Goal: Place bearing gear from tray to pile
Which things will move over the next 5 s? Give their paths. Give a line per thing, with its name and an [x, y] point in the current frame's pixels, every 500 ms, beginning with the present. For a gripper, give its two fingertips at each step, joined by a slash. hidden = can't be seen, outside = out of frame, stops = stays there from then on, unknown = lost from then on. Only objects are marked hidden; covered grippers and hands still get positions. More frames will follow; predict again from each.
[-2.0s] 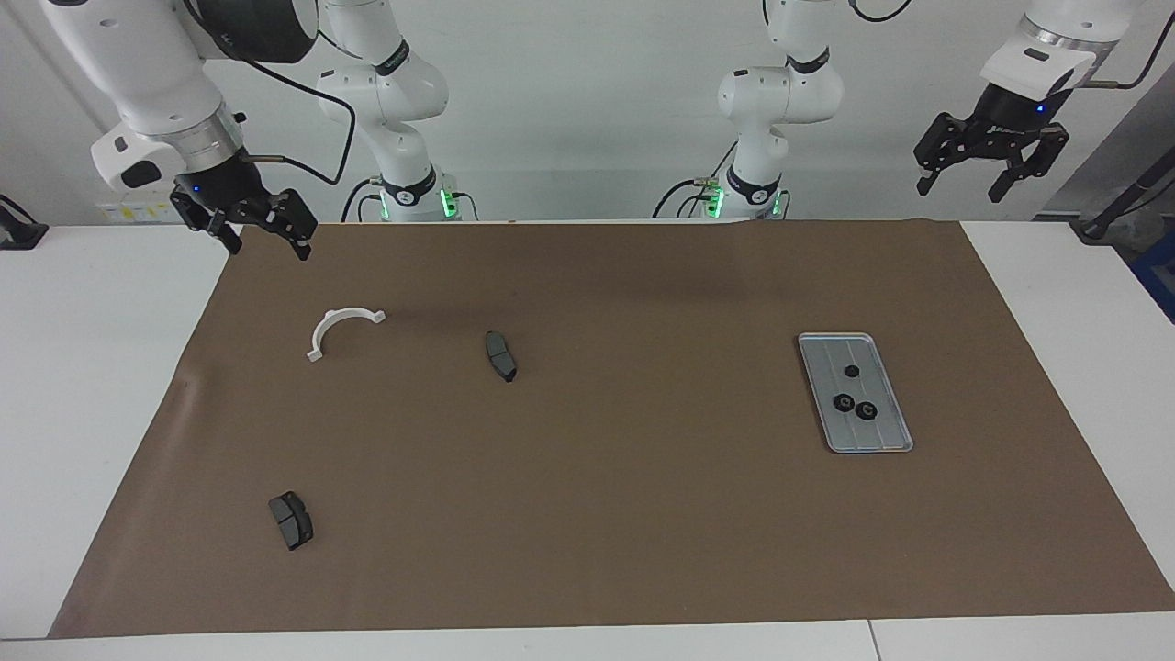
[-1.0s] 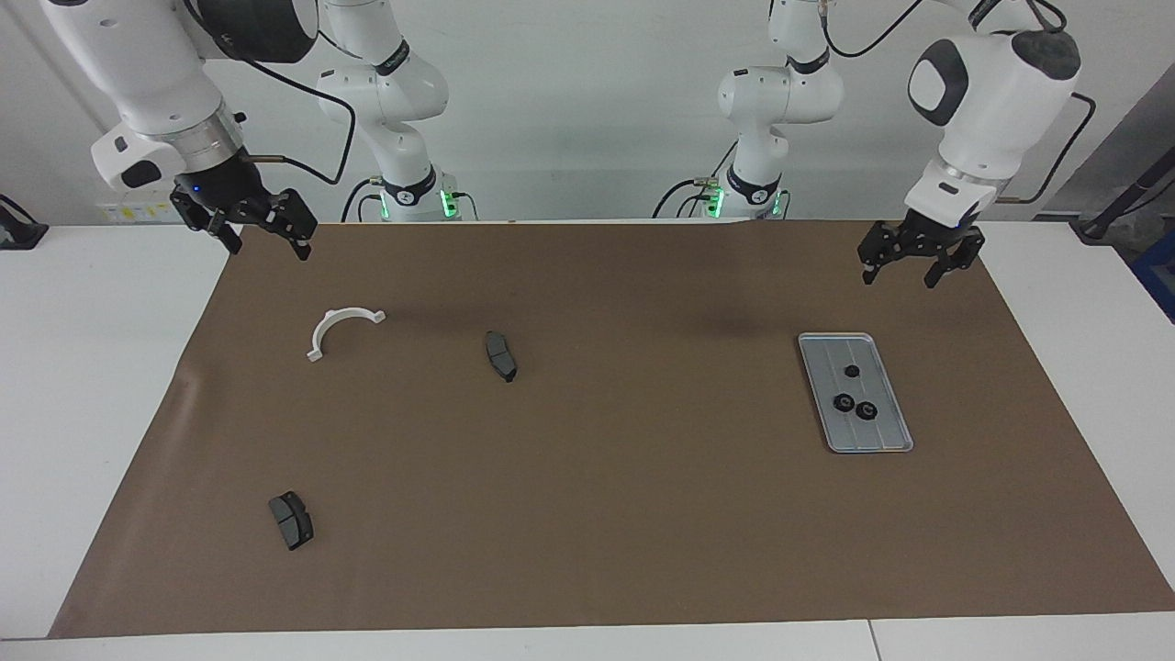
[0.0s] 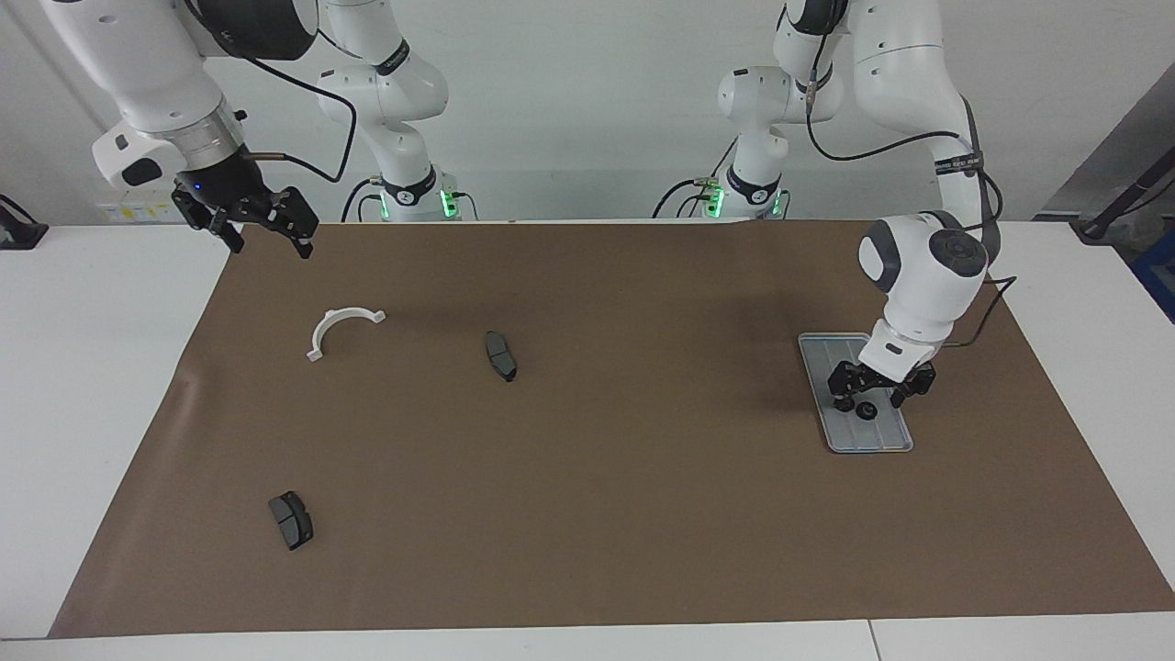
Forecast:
black bearing gear: [843, 402] [843, 402] [843, 402] [843, 402] [843, 402] [843, 402] [839, 409] [709, 400] [627, 377] [610, 379] [597, 380]
robot's left gripper: [844, 406]/[895, 405] [840, 410]/[882, 405] [835, 415]/[863, 398] [838, 415]/[854, 393] [839, 413]/[851, 394] [841, 409]/[848, 396] [838, 416]/[847, 404] [709, 407]/[724, 398] [611, 378]/[629, 376] [583, 377]/[607, 377] [632, 408]/[681, 400]

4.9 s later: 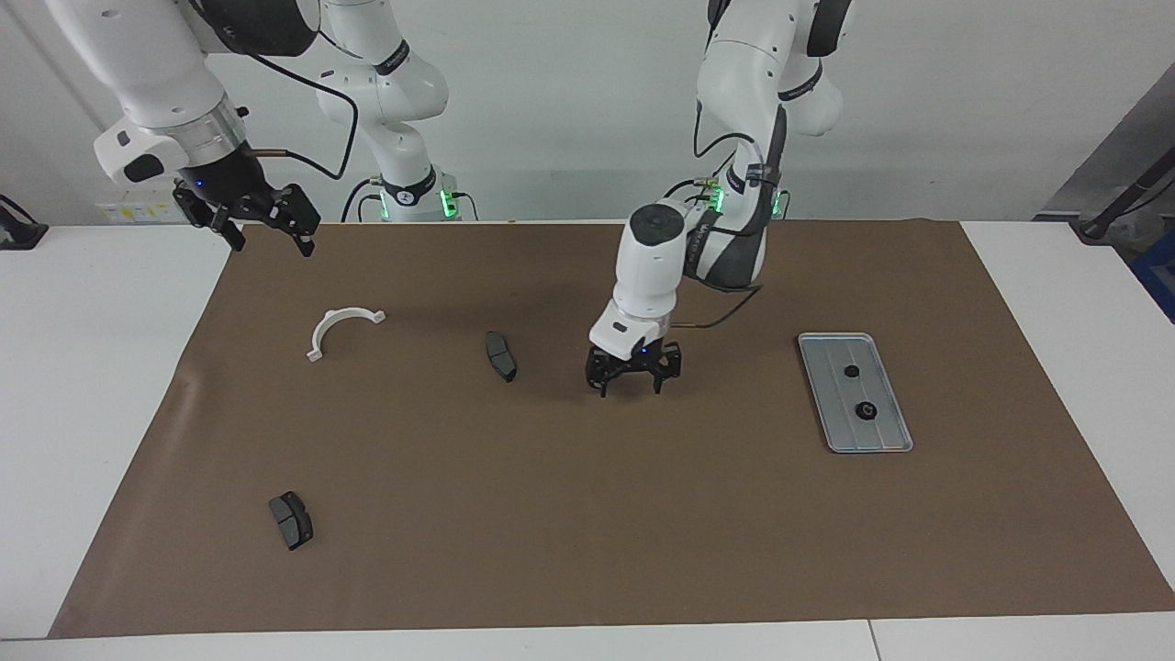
black bearing gear: [597, 380] [597, 380] [597, 380] [597, 380] [597, 380] [597, 380] [597, 380] [597, 380] [592, 383] [523, 393] [407, 415]
black bearing gear: [865, 409] [865, 409] [865, 409] [865, 409] [865, 409] [865, 409] [865, 409] [861, 419] [830, 427] [756, 417] [648, 389]
robot's left gripper: [605, 396]/[654, 392] [777, 428]/[819, 406] [867, 417]/[900, 391] [861, 418]/[890, 397] [856, 416]/[883, 400] [855, 415]/[875, 404] [858, 414]/[871, 407] [859, 421]/[873, 414] [821, 428]/[836, 421] [747, 420]/[764, 415] [634, 387]/[653, 385]
robot's right gripper: [242, 246]/[306, 251] [274, 253]/[340, 255] [437, 316]/[497, 316] [531, 365]/[585, 367] [570, 377]/[618, 379] [572, 378]/[617, 379] [580, 380]/[617, 381] [583, 380]/[612, 380] [585, 383]/[602, 384] [515, 391]/[535, 392] [391, 416]/[412, 415]

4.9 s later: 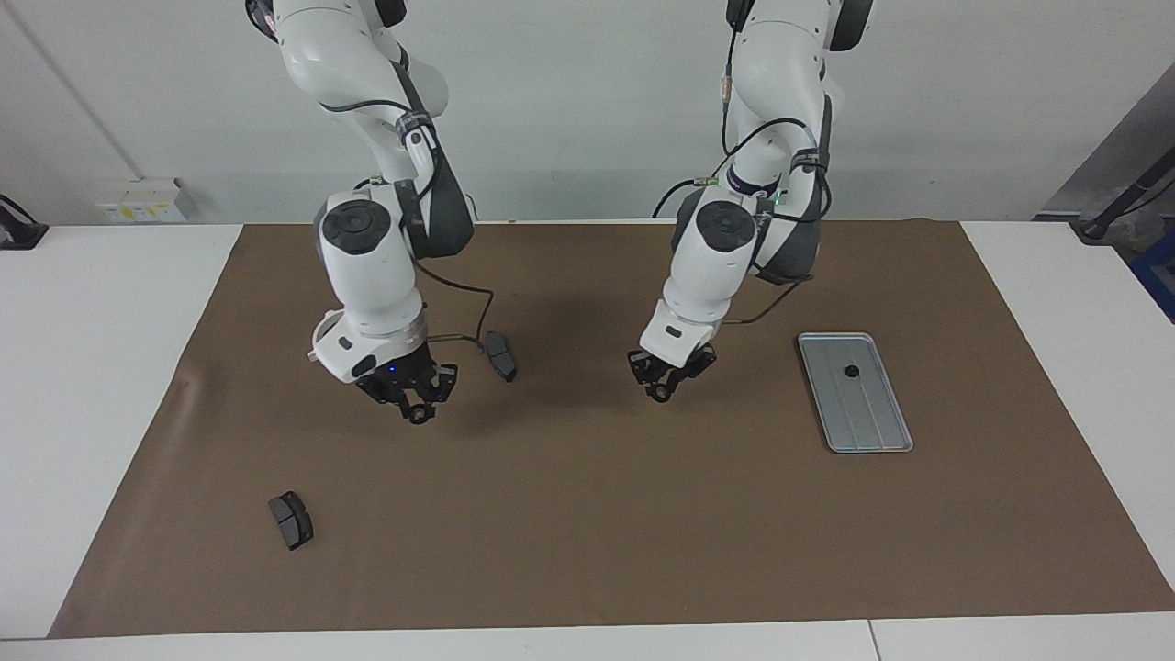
black bearing gear: [419, 413] [349, 424] [345, 439] stops
black bearing gear: [659, 393] [593, 369] [586, 380] [586, 380] [586, 380] [586, 380] [586, 380] [586, 380] [586, 380] [586, 380] [560, 385]
robot's left gripper: [650, 393]/[668, 391] [584, 369]/[602, 369] [570, 374]/[612, 373] [693, 396]/[741, 382] [802, 382]/[849, 372] [818, 374]/[862, 367] [834, 375]/[872, 368] [839, 376]/[868, 370] [840, 377]/[862, 372] stops
robot's right gripper: [408, 413]/[430, 412] [340, 424]/[361, 422] [332, 438]/[354, 436] [317, 433]/[374, 426] [431, 386]/[488, 385] [527, 367]/[580, 367] [560, 381]/[609, 381] [563, 383]/[604, 383] [567, 384]/[600, 384] [576, 384]/[595, 384] [573, 388]/[590, 388]

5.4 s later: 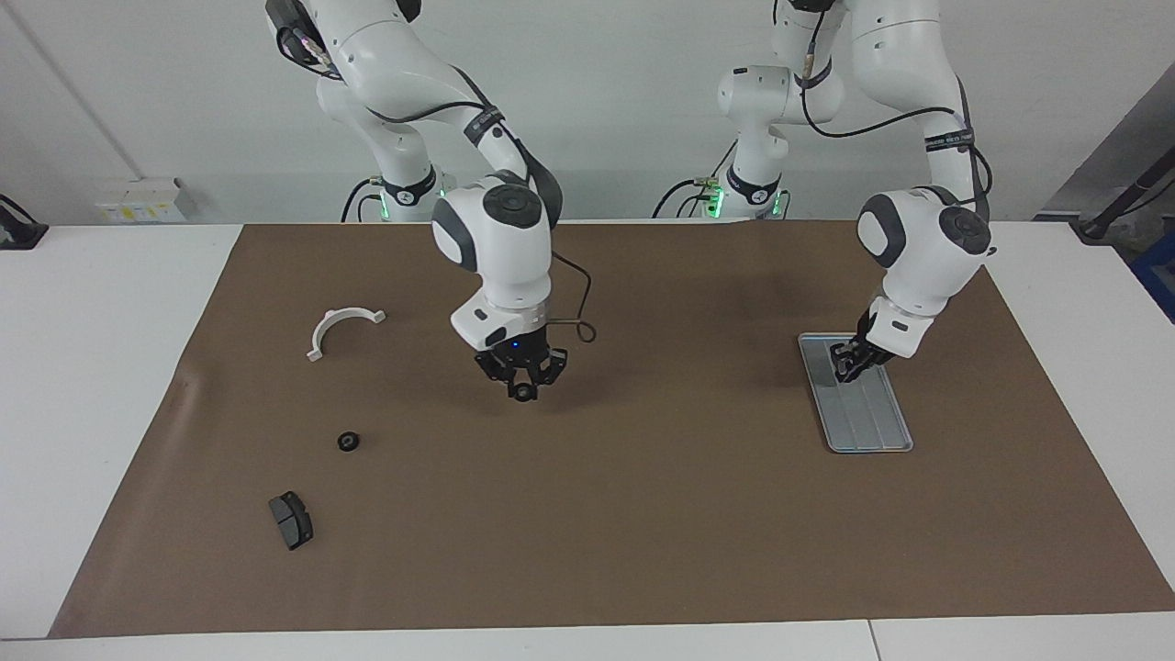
black bearing gear: [523, 393] [427, 403] [409, 408] stops
small black bearing gear: [848, 375] [730, 375] [628, 376] [613, 379] stops
robot's left gripper: [842, 380]/[853, 377] [723, 378]/[735, 374] [622, 384]/[634, 380] [599, 381]/[620, 375] [667, 394]/[715, 381] [874, 352]/[929, 348] [930, 275]/[989, 272] [872, 246]/[932, 246] [879, 249]/[940, 249] stops
robot's right gripper: [512, 394]/[532, 396] [410, 406]/[430, 405] [396, 410]/[416, 409] [379, 406]/[427, 404] [395, 387]/[451, 388] [498, 365]/[552, 365] [569, 376]/[619, 380] [591, 386]/[640, 388] [593, 387]/[630, 388] stops

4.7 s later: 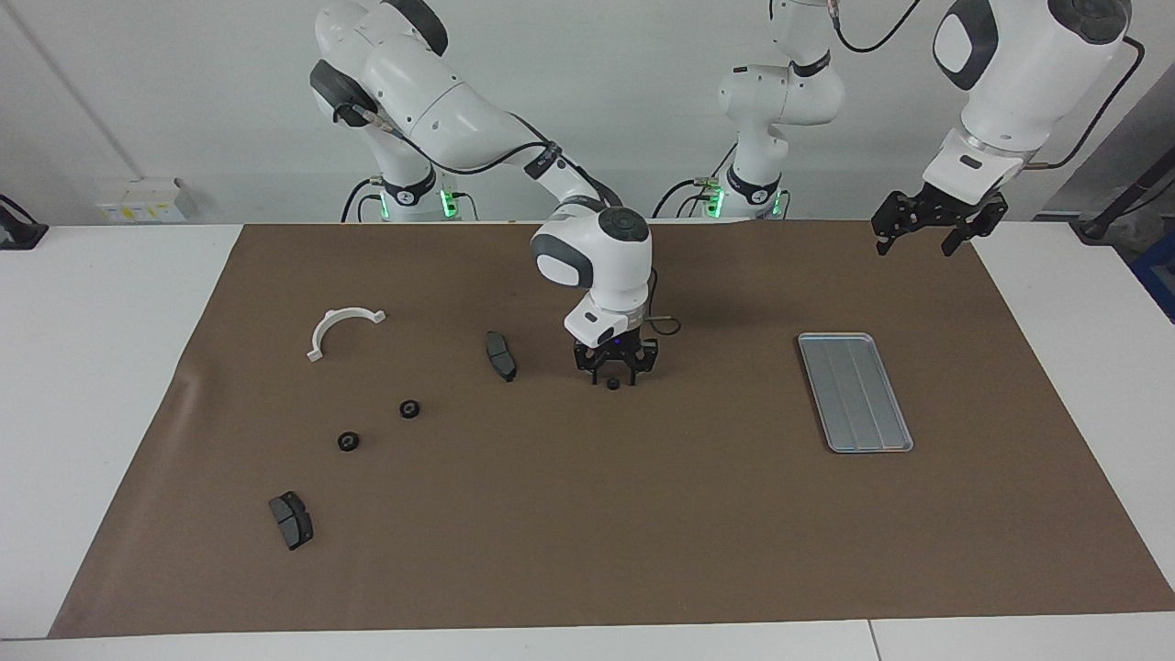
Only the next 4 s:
small black bearing gear: [611, 384] [611, 384] [594, 391] [501, 413] [414, 436] [388, 449] stops
robot's left gripper: [886, 250]/[947, 249] [886, 250]/[947, 249] [894, 262]/[956, 259] [894, 267]/[957, 262] [892, 272]/[953, 267] [883, 270]/[944, 265] stops
robot's right gripper: [596, 382]/[630, 383] [606, 384]/[618, 384] [596, 389]/[609, 390] [499, 407]/[513, 408] [397, 440]/[411, 440] [383, 447]/[396, 447] [365, 451]/[399, 451] [309, 397]/[373, 399] [245, 293]/[312, 302]

